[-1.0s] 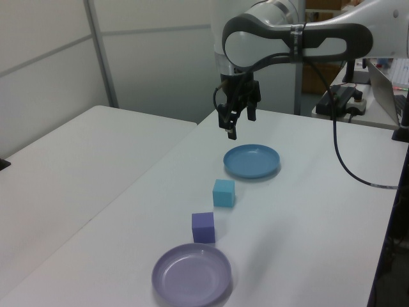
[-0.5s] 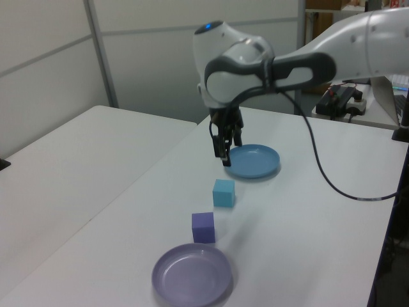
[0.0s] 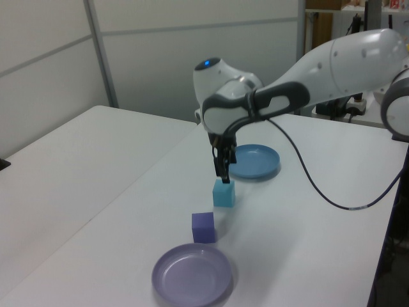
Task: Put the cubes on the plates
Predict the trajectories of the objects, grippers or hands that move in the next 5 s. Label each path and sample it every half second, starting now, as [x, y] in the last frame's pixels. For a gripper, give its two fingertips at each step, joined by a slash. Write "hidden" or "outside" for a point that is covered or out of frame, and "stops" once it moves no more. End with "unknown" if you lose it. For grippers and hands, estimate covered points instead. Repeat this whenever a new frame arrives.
light blue cube: [224, 193] [224, 193] [225, 188] [234, 157] [252, 153] [245, 157] stops
gripper: [233, 164]/[227, 182] [231, 179]/[225, 198] [232, 187]/[228, 203] [247, 153]/[240, 164] [259, 151]/[252, 162] [253, 136]/[242, 150] [221, 176]/[215, 192] [209, 210]/[205, 229] [212, 209]/[208, 229] [212, 214]/[209, 227] [208, 213]/[207, 227]

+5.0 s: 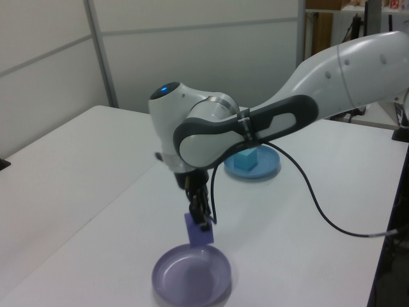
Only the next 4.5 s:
purple cube: [199, 229] [188, 260] [180, 274] stops
gripper: [208, 213]/[207, 227] [191, 250]/[186, 268] [191, 249]/[179, 277] [215, 172]/[198, 194] [241, 149]/[221, 168] [245, 140]/[224, 156] [251, 121]/[233, 137] [254, 113]/[237, 128] [251, 111]/[234, 126] [251, 111]/[233, 126]

